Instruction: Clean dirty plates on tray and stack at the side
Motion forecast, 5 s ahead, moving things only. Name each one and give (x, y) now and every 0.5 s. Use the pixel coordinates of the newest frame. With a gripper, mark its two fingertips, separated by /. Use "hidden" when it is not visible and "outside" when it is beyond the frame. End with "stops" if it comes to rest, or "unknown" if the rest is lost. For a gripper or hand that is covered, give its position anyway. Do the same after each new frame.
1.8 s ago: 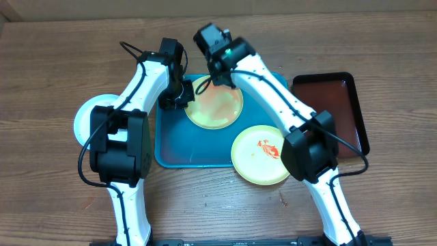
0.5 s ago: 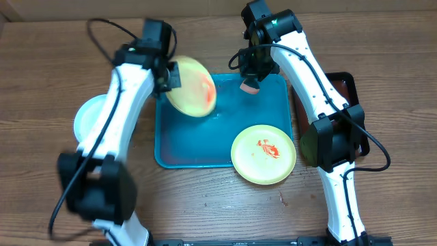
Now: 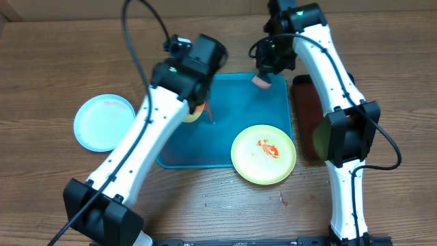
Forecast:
yellow plate with red smear: (189, 94) (189, 79) (188, 83) (185, 100) (160, 106) (115, 109) (94, 120) (100, 121) (104, 122) stops
robot's left gripper: (162, 81)/(162, 81) (173, 73)/(173, 73) (177, 68)/(177, 68) (172, 90)/(172, 90) (131, 94)/(132, 94) (75, 115)/(75, 115) (68, 136)/(70, 134) (87, 130)/(97, 121) (183, 115)/(199, 111) (226, 142)/(240, 140) (235, 143)/(236, 143)

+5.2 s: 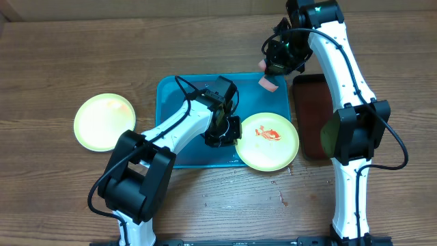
yellow plate with ketchup stain: (267, 141) (243, 127) (228, 118) (228, 118) (228, 119) (228, 120) (229, 121) (229, 120) (228, 117) (228, 114) (227, 114)
pink sponge: (268, 76) (267, 77) (262, 79) (261, 79) (261, 79) (261, 79) (261, 79) (259, 82) (253, 91) (248, 100) (244, 107)
robot's left gripper: (236, 143)/(236, 143) (217, 123)/(217, 123) (190, 118)/(206, 118) (200, 135)/(210, 133) (200, 123)/(201, 123) (182, 119)/(204, 119) (194, 132)/(209, 127) (200, 127)/(200, 127) (197, 118)/(197, 118) stops
robot's right gripper: (268, 75)/(268, 75) (268, 76)/(268, 76) (261, 78)/(262, 78) (261, 77)/(261, 77) (261, 78)/(261, 78) (261, 78)/(261, 78) (261, 77)/(261, 78) (261, 78)/(262, 79) (248, 85)/(248, 85) (246, 98)/(247, 98) (244, 102)/(244, 102)

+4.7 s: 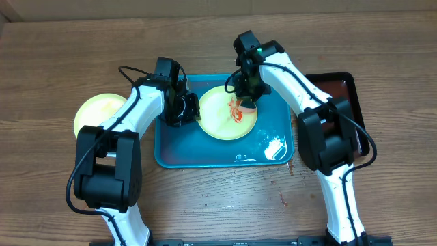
yellow plate with ketchup stain: (227, 113) (226, 114) (227, 116) (235, 116) (245, 111) (243, 111) (241, 110) (240, 111) (239, 111) (237, 110) (231, 110)
pink sponge: (246, 104) (242, 110) (235, 116) (237, 121) (245, 118) (234, 117) (223, 119) (224, 119) (244, 112) (254, 109) (252, 111)
robot's left gripper: (199, 118)/(199, 118) (199, 118)/(199, 118) (197, 121)/(197, 121) (200, 120)/(200, 120) (200, 120)/(200, 120) (201, 116)/(211, 112) (205, 118)/(213, 115) (204, 114)/(210, 112) (204, 113)/(211, 110) (212, 117)/(214, 116) (207, 115)/(207, 115)
robot's right gripper: (246, 98)/(246, 98) (241, 103)/(241, 103) (215, 116)/(215, 116) (238, 118)/(238, 118) (256, 109)/(256, 109) (239, 110)/(239, 110) (216, 117)/(216, 117) (217, 118)/(217, 118) (246, 111)/(246, 111) (264, 104)/(265, 104) (259, 105)/(259, 105)

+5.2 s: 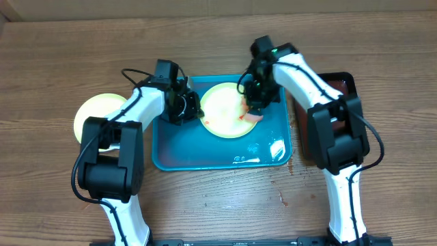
pink sponge: (251, 111) (225, 120) (214, 121) (222, 112) (223, 108) (224, 119) (230, 126) (222, 122) (219, 121) (234, 127) (236, 126)
robot's right gripper: (249, 109)/(249, 109) (217, 114)/(217, 114) (213, 120)/(213, 120) (247, 98)/(247, 98) (216, 103)/(217, 103) (212, 127)/(212, 127) (239, 116)/(239, 116) (235, 98)/(235, 98) (212, 122)/(212, 122) (241, 119)/(241, 119) (234, 100)/(234, 100)

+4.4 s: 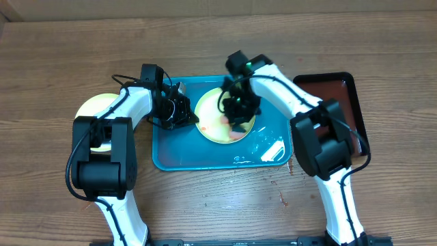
pink sponge: (234, 128) (236, 126) (238, 125) (240, 123) (233, 126) (227, 129) (237, 120) (232, 110) (224, 128) (230, 117) (220, 117)
robot's right gripper: (234, 124)/(234, 124) (240, 102)/(240, 102) (223, 113)/(223, 113) (238, 117)/(238, 117) (227, 99)/(227, 99) (208, 120)/(208, 120) (237, 118)/(237, 118) (229, 100)/(229, 100) (216, 132)/(216, 132) (247, 105)/(247, 105) (210, 112)/(211, 112)

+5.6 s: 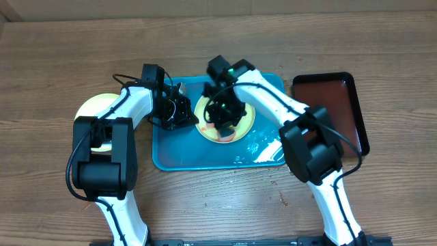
yellow plate with ketchup stain: (225, 115) (209, 103) (190, 97) (184, 91) (187, 95) (191, 100) (195, 106) (157, 113) (119, 121) (101, 122) (106, 121)
pink sponge: (222, 132) (248, 93) (254, 86) stops
robot's left gripper: (197, 122)/(197, 122) (178, 110)/(179, 110) (153, 101)/(153, 101) (155, 96)/(155, 96) (153, 89)/(153, 89) (151, 87)/(151, 87) (166, 101)/(166, 101) (111, 116)/(111, 116) (60, 136)/(60, 135) (77, 142)/(78, 141) (88, 135)/(99, 122)
robot's right gripper: (219, 127)/(219, 127) (248, 85)/(248, 85) (251, 84)/(251, 84) stops

